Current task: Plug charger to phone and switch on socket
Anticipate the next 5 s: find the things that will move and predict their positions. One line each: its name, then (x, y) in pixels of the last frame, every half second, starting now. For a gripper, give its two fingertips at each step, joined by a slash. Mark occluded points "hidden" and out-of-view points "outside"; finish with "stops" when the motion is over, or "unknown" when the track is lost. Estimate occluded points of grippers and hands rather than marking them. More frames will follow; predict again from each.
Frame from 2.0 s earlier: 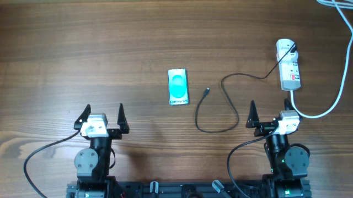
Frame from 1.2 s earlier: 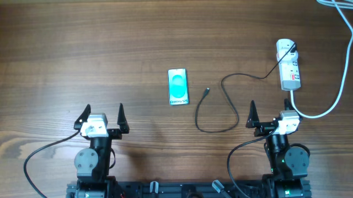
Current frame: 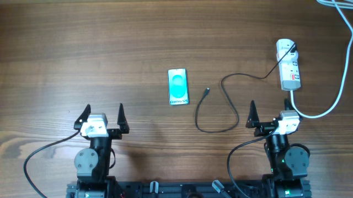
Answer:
robot's left gripper: (90, 105)/(121, 105) (90, 105)/(121, 105) (100, 99)/(131, 105) (90, 93)/(124, 101) (99, 70)/(130, 73) (117, 76)/(143, 77) (148, 81)/(177, 84) (153, 88)/(182, 84) (160, 91)/(187, 86) (165, 87)/(190, 81) (166, 81)/(190, 75)

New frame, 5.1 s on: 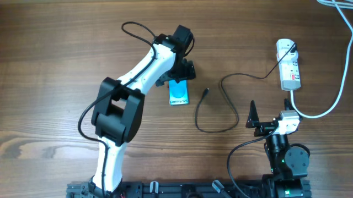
robot's left gripper: (165, 83)/(189, 78) (167, 77)/(191, 74) (165, 80)/(189, 78) (166, 82)/(190, 81) (166, 83)/(190, 82) (166, 83)/(190, 82) stops

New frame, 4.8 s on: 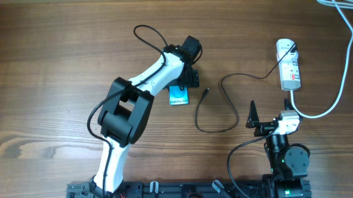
phone with turquoise screen: (178, 86) (178, 87) (178, 87) (178, 92) (182, 97) (187, 81) (177, 63) (172, 58) (175, 60) stops
robot's left gripper: (167, 86)/(191, 85) (167, 86)/(191, 84) (168, 85)/(188, 84) (168, 87)/(186, 86) (173, 95)/(191, 92) (188, 84)/(197, 69) (175, 66)/(176, 45) (170, 64)/(171, 43) (177, 68)/(178, 47) stops
robot's right gripper: (253, 101)/(284, 99) (253, 101)/(284, 99) (253, 101)/(284, 99) (253, 101)/(284, 99) (253, 101)/(284, 99) (253, 101)/(284, 99) (253, 101)/(284, 99) (245, 104)/(272, 98) (235, 107)/(256, 97) (215, 94)/(224, 82) (221, 70)/(254, 75)

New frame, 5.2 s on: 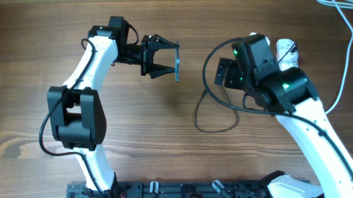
robot's right gripper: (221, 69)/(254, 74) (220, 68)/(252, 73) (211, 74)/(234, 74) (179, 79)/(204, 73) (164, 74)/(190, 72) (168, 67)/(185, 66) (172, 65)/(182, 64) (176, 64)/(179, 64) (178, 63)/(178, 63) (184, 61)/(184, 61) (185, 62)/(185, 63)

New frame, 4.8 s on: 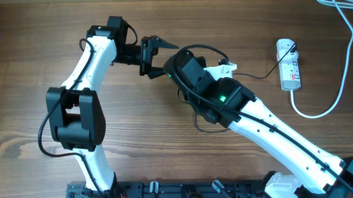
phone with turquoise screen: hidden hidden hidden hidden hidden hidden (163, 61) (148, 67) (143, 70) stops
robot's left gripper: (175, 70)/(177, 47) (176, 67)/(177, 49) (176, 66)/(177, 51) (175, 67)/(177, 53) (176, 63)/(177, 55) (176, 59)/(176, 58) (156, 61)/(156, 61) (143, 68)/(143, 68) (140, 69)/(140, 69) stops
robot's right gripper: (188, 65)/(188, 66) (185, 63)/(185, 64) (181, 64)/(181, 65) (181, 63)/(182, 64) (182, 63)/(182, 64) (185, 50)/(193, 77) (216, 57)/(243, 74) (200, 85)/(214, 90) (201, 94)/(211, 97) (199, 95)/(208, 99) (202, 97)/(208, 100)

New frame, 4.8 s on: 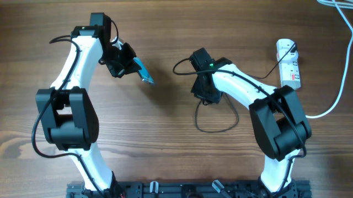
phone with turquoise screen: (143, 70) (143, 70) (143, 70) (143, 70) (153, 59) (166, 45) (178, 51) stops
black charger cable: (229, 97) (230, 97) (231, 97) (231, 97) (232, 98) (223, 98) (222, 97) stops
robot's left gripper: (140, 69)/(140, 69) (140, 69)/(140, 69) (140, 69)/(140, 69) (140, 69)/(140, 69) (151, 60)/(151, 60) (164, 47)/(164, 47) (175, 54)/(175, 54) stops
robot's right gripper: (202, 96)/(207, 99) (204, 98)/(208, 100) (202, 97)/(208, 99) (205, 98)/(208, 99) (203, 99)/(203, 99) (181, 97)/(181, 97) (180, 91)/(180, 91) (178, 89)/(178, 89) stops

